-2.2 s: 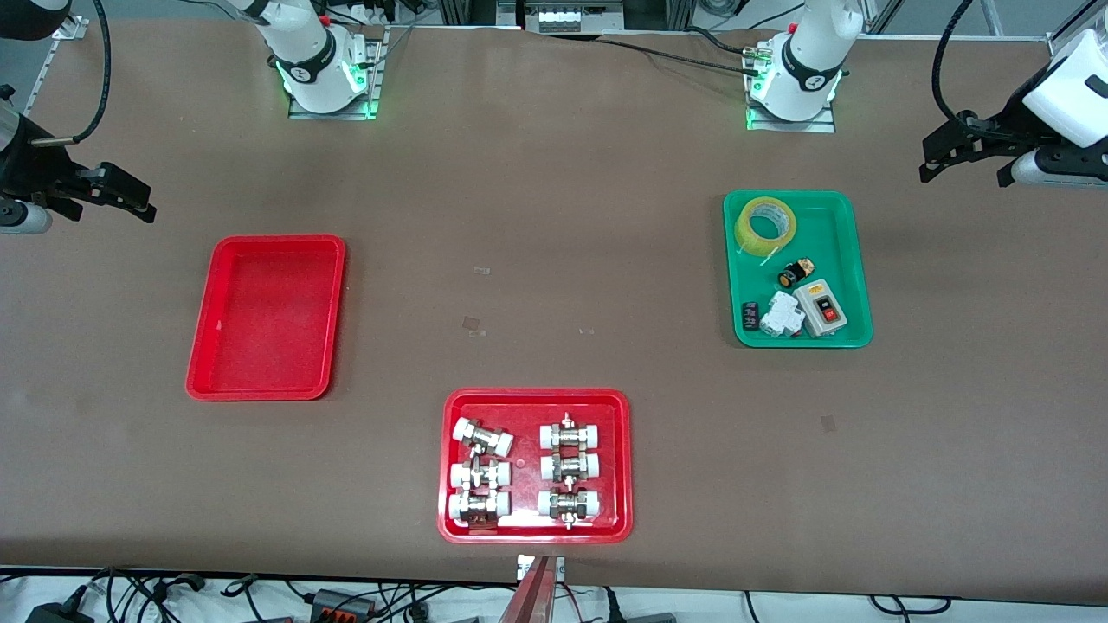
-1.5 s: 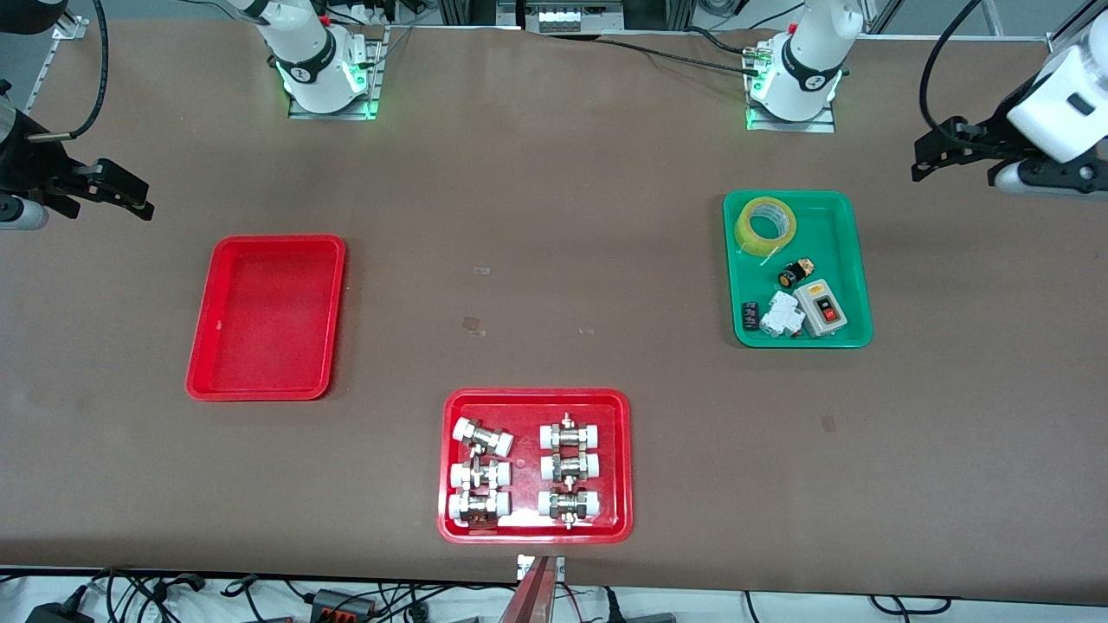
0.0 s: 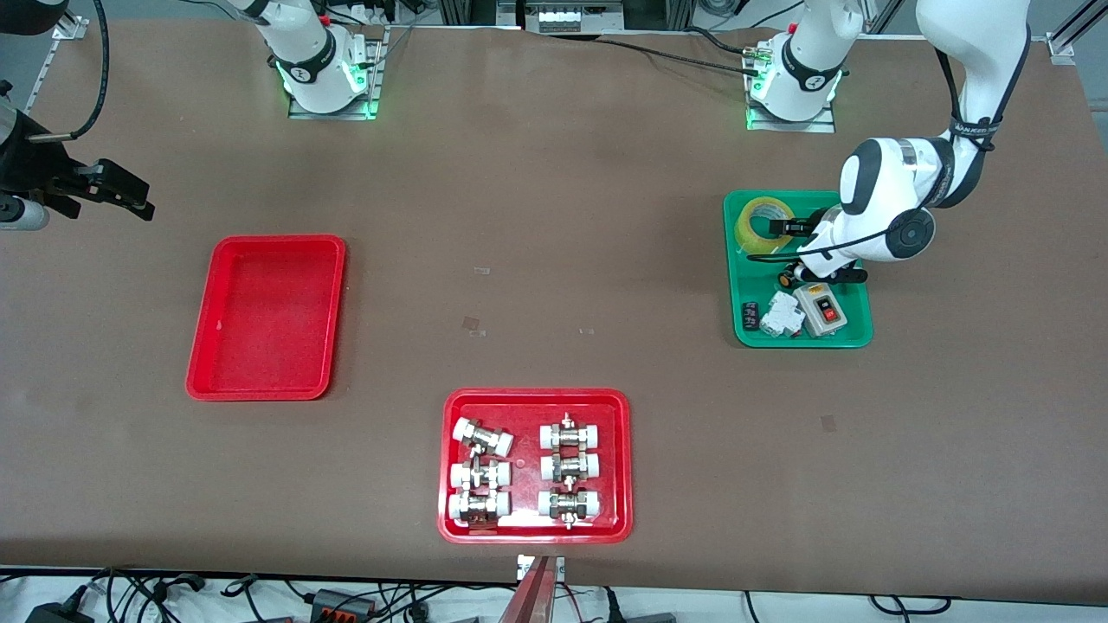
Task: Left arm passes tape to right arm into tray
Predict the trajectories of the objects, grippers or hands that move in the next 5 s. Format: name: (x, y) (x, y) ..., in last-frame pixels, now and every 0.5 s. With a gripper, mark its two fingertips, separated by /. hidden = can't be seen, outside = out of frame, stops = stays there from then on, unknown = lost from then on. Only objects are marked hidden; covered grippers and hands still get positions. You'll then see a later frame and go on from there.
yellow tape roll: (765, 227) (767, 227) (772, 225) (778, 224) (704, 197) (617, 172) (584, 169) (570, 172) stops
robot's left gripper: (776, 227)/(817, 227) (784, 225)/(801, 226) (789, 223)/(799, 223) (801, 225)/(812, 226) (740, 208)/(751, 211) (631, 156)/(641, 159) (588, 164)/(599, 165) (591, 167)/(602, 168) stops
robot's right gripper: (79, 213)/(147, 215) (78, 212)/(146, 215) (75, 212)/(143, 215) (81, 217)/(148, 220) (93, 219)/(159, 220) (246, 246)/(301, 233) (375, 231)/(422, 202) (454, 180)/(507, 157) (507, 173)/(561, 152) (520, 170)/(573, 149) (526, 169)/(577, 149)

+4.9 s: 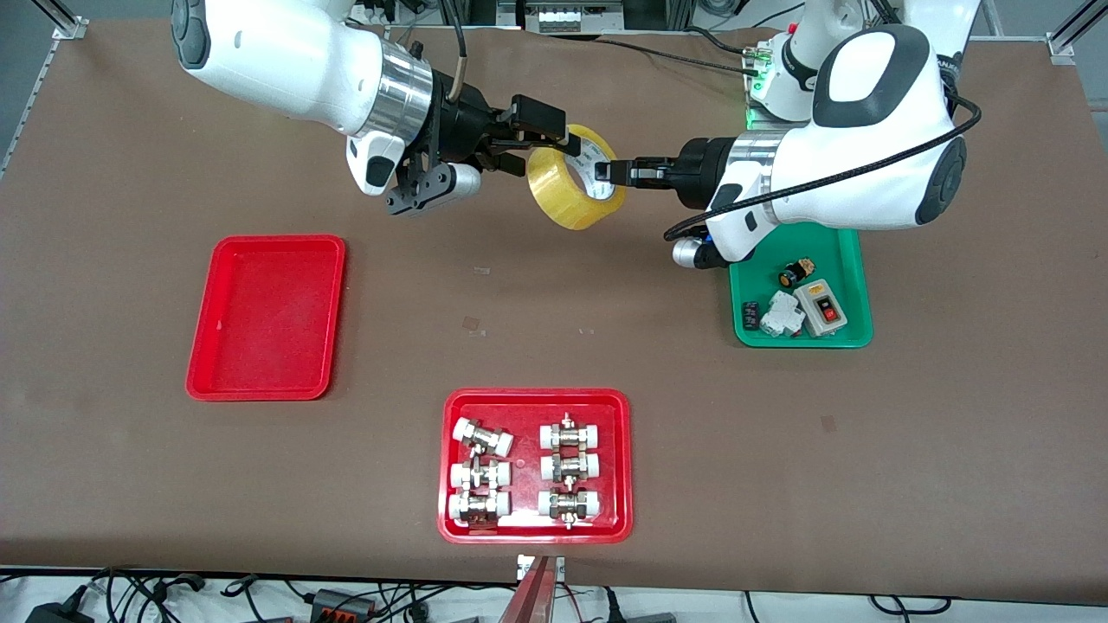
yellow tape roll: (576, 176) (577, 176) (578, 176) (578, 178) (553, 195) (446, 252) (338, 310) (277, 325) (283, 311) (282, 309) (273, 315)
robot's left gripper: (596, 172)/(607, 172) (597, 172)/(607, 172) (597, 172)/(608, 172) (595, 169)/(612, 169) (644, 166)/(688, 165) (777, 181)/(828, 185) (886, 183)/(949, 200) (906, 176)/(973, 188) (937, 174)/(1008, 182) (947, 182)/(1020, 187) (949, 199)/(1022, 200)
robot's right gripper: (526, 168)/(577, 149) (528, 170)/(578, 151) (543, 174)/(574, 161) (544, 175)/(574, 162) (541, 182)/(572, 169) (459, 282)/(482, 286) (314, 325)/(328, 333) (252, 312)/(258, 315) (267, 299)/(272, 300) (263, 297)/(271, 298) (253, 301)/(267, 302)

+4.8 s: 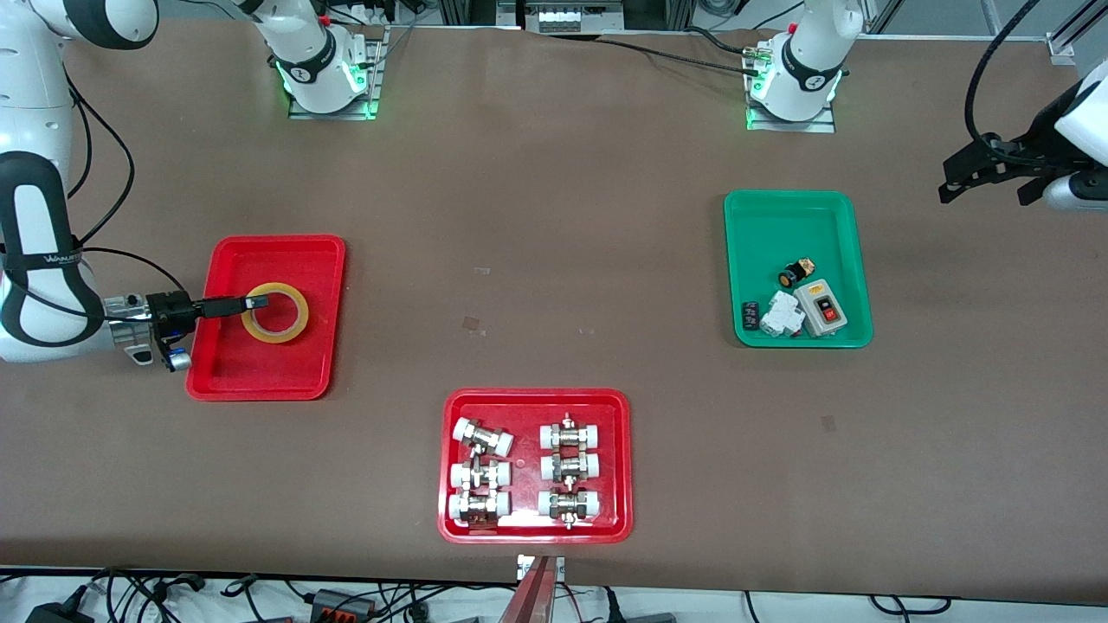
robot's left gripper: (944, 196)/(1017, 198) (951, 198)/(1024, 199) (952, 203)/(1025, 203) (955, 215)/(1029, 216) stops
robot's right gripper: (256, 298)/(267, 299) (243, 310)/(265, 307) (168, 303)/(205, 295) (121, 289)/(180, 285) (76, 285)/(144, 285) (59, 317)/(131, 317) (41, 291)/(114, 294) (66, 272)/(135, 274) (80, 248)/(146, 250) (79, 236)/(146, 238) (80, 234)/(147, 236)

